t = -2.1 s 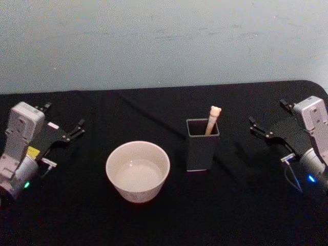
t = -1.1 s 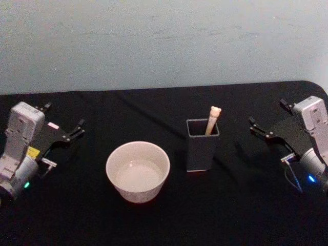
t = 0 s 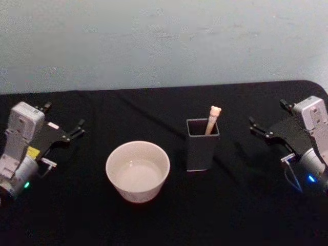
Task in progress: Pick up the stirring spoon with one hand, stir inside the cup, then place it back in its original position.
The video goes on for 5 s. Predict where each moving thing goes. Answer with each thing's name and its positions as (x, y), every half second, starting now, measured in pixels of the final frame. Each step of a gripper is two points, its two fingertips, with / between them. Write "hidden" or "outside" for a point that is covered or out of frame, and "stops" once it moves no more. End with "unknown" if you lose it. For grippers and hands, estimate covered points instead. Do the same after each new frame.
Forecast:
robot's right gripper: (253, 119)/(283, 102) (255, 113)/(285, 98) (253, 120)/(280, 103) (234, 132)/(257, 112) (216, 130)/(237, 110) (208, 122)/(229, 105) (204, 120)/(224, 103) (203, 120)/(222, 104) (203, 120)/(223, 104) (206, 116)/(219, 106) (211, 113)/(216, 110)

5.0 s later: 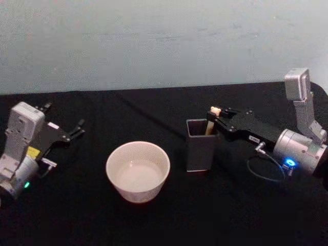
metal spoon with cream bear handle: (207, 137) (207, 137) (209, 124) (211, 110) (213, 88) (189, 93) (166, 117) (152, 143) (139, 158) (128, 156) (136, 142)
robot's right gripper: (211, 113)/(216, 110) (211, 113)/(216, 110) (213, 110)/(217, 106) (220, 87)/(224, 84) (224, 60)/(229, 57) (199, 61)/(204, 57) (163, 93)/(167, 88) (147, 125)/(150, 119) (135, 138)/(138, 131) (121, 136)/(125, 130) (131, 117)/(135, 111)

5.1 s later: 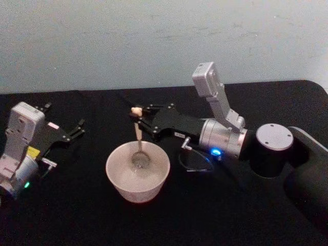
metal spoon with cream bear handle: (139, 138) (141, 154) (143, 169) (134, 164) (132, 148) (135, 152) (139, 161) (140, 168) (136, 157) (145, 149) (145, 153)
robot's right gripper: (135, 114)/(139, 108) (150, 125)/(154, 119) (148, 149)/(150, 142) (131, 144)/(134, 137) (128, 127)/(132, 121) (141, 118)/(145, 113) (148, 141)/(151, 135) (137, 148)/(140, 141) (127, 135)/(130, 129) (139, 123)/(143, 117) (146, 135)/(149, 129)

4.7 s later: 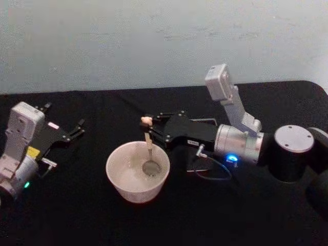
metal spoon with cream bear handle: (150, 147) (142, 157) (131, 153) (133, 141) (146, 148) (144, 149) (147, 137) (161, 110) (185, 89) (203, 87) (211, 93)
robot's right gripper: (144, 124)/(148, 118) (141, 140)/(145, 134) (125, 129)/(129, 123) (128, 118)/(131, 112) (141, 125)/(145, 119) (139, 129)/(143, 123) (146, 111)/(150, 106) (163, 79)/(168, 76) (194, 55)/(199, 52) (217, 54)/(222, 52) (220, 64)/(224, 62)

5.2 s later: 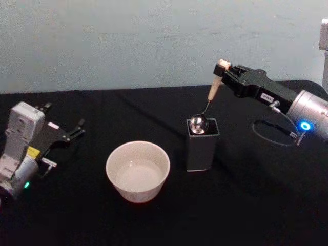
metal spoon with cream bear handle: (211, 97) (211, 110) (208, 122) (206, 131) (207, 134) stops
robot's right gripper: (219, 68)/(224, 65) (218, 82)/(223, 80) (214, 94)/(219, 92) (212, 105)/(217, 102) (213, 110)/(218, 108) (213, 111)/(218, 109) (213, 111)/(218, 108) (207, 112)/(222, 106) (205, 111)/(226, 101) (235, 63)/(262, 57) (240, 103)/(269, 95)

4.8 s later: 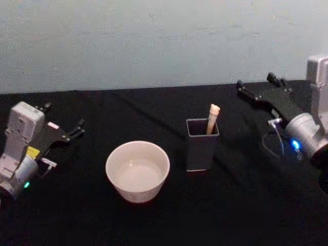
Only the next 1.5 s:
robot's right gripper: (241, 85)/(271, 77) (238, 114)/(266, 105) stops

